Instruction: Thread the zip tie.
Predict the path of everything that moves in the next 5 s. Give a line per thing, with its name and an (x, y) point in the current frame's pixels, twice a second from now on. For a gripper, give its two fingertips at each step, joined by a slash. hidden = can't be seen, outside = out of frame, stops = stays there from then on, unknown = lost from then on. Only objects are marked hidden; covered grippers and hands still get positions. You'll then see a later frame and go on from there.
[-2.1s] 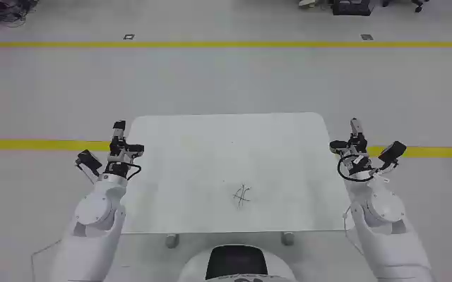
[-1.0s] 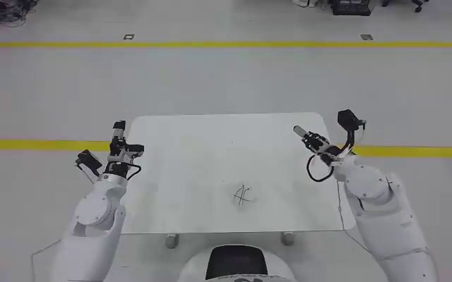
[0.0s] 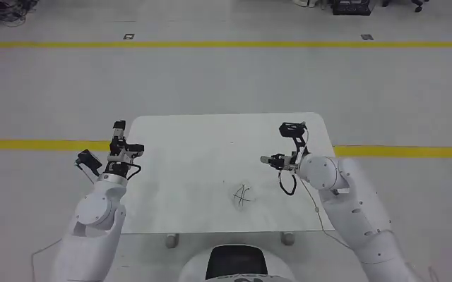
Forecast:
robot's right gripper: (259, 159)/(293, 160) (247, 177)/(284, 169) (247, 177)/(284, 169) (247, 177)/(284, 169) (240, 172)/(275, 169) (226, 177)/(261, 173) (225, 179)/(260, 175) (223, 190)/(259, 185) (221, 192)/(257, 192) stops

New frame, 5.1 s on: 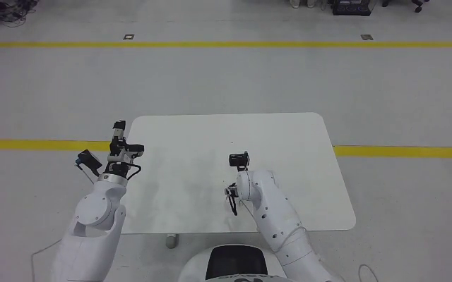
robot's right gripper: (222, 192)/(258, 190) (232, 191)/(253, 191) (236, 192)/(247, 192) (239, 193)/(245, 193) (239, 193)/(245, 193) (238, 192)/(244, 192) (237, 192)/(244, 192) (241, 192)/(241, 192) (241, 190)/(241, 190) (243, 190)/(243, 190) (243, 186)/(243, 186)

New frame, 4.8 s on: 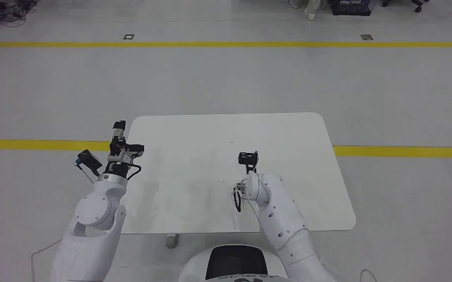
black zip tie: (242, 191) (242, 189) (240, 185) (234, 184) (231, 184) (231, 181) (232, 177) (234, 172) (236, 166) (236, 162) (238, 160)
robot's left gripper: (137, 147)/(120, 122) (137, 147)/(120, 122) (137, 147)/(120, 122) (137, 147)/(120, 122) (137, 147)/(120, 122) (137, 147)/(120, 122) (138, 145)/(122, 120) (151, 143)/(165, 134) (170, 144)/(200, 151) (178, 146)/(214, 163) (187, 146)/(223, 173)
robot's right gripper: (243, 187)/(243, 187) (243, 185)/(243, 185) (243, 177)/(243, 177) (232, 178)/(232, 179) (231, 180)/(231, 180) (231, 175)/(231, 175) (231, 173)/(231, 173) (235, 168)/(235, 168) (237, 162)/(237, 162) (237, 157)/(237, 158) (239, 155)/(239, 155)

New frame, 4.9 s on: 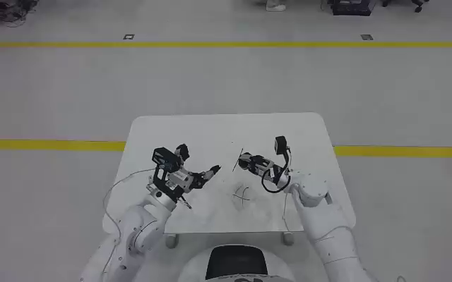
black zip tie: (237, 160) (241, 158) (242, 157) (242, 157) (234, 162) (230, 164) stops
robot's left gripper: (183, 146)/(219, 168) (197, 146)/(227, 182) (210, 150)/(230, 191) (216, 153)/(228, 195) (219, 146)/(228, 189) (226, 147)/(225, 189) (230, 147)/(230, 189) (231, 144)/(228, 186) (231, 146)/(226, 187) (234, 160)/(232, 174) (233, 163)/(232, 168)
robot's right gripper: (239, 156)/(239, 156) (242, 154)/(242, 154) (244, 153)/(244, 153) (243, 154)/(243, 154) (236, 158)/(236, 158) (229, 161)/(229, 162) stops

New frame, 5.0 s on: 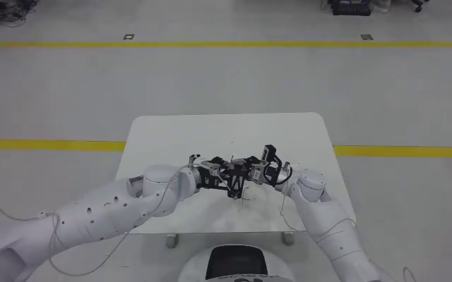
robot's left gripper: (233, 163)/(232, 168) (232, 163)/(231, 167) (231, 162)/(230, 168) (230, 165)/(230, 166) (229, 163)/(229, 163) (228, 161)/(227, 162) (231, 163)/(231, 164) (226, 158)/(226, 159) (229, 162)/(229, 163) (232, 166)/(232, 166) (232, 164)/(233, 164)
robot's right gripper: (230, 161)/(230, 161) (230, 161)/(230, 162) (230, 162)/(230, 162) (230, 162)/(230, 163) (234, 155)/(231, 169) (244, 146)/(237, 178) (249, 157)/(244, 180) (254, 159)/(247, 178) (256, 170)/(252, 183) (264, 170)/(258, 180) (262, 170)/(254, 181)

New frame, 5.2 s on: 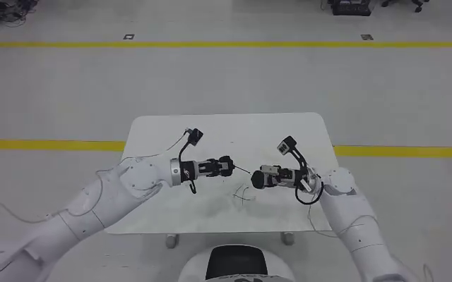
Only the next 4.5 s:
robot's left gripper: (233, 165)/(233, 164) (233, 164)/(234, 164) (234, 164)/(234, 164) (234, 164)/(234, 163) (234, 164)/(234, 164) (234, 165)/(234, 165) (233, 167)/(237, 163) (228, 172)/(235, 161) (231, 181)/(236, 165) (234, 183)/(238, 163)
robot's right gripper: (262, 167)/(252, 180) (255, 167)/(248, 176) (251, 169)/(248, 174) (251, 170)/(249, 173) (251, 170)/(250, 173) (251, 171)/(251, 171) (252, 170)/(252, 170) (250, 171)/(250, 171) (250, 173)/(250, 173) (246, 176)/(245, 177)

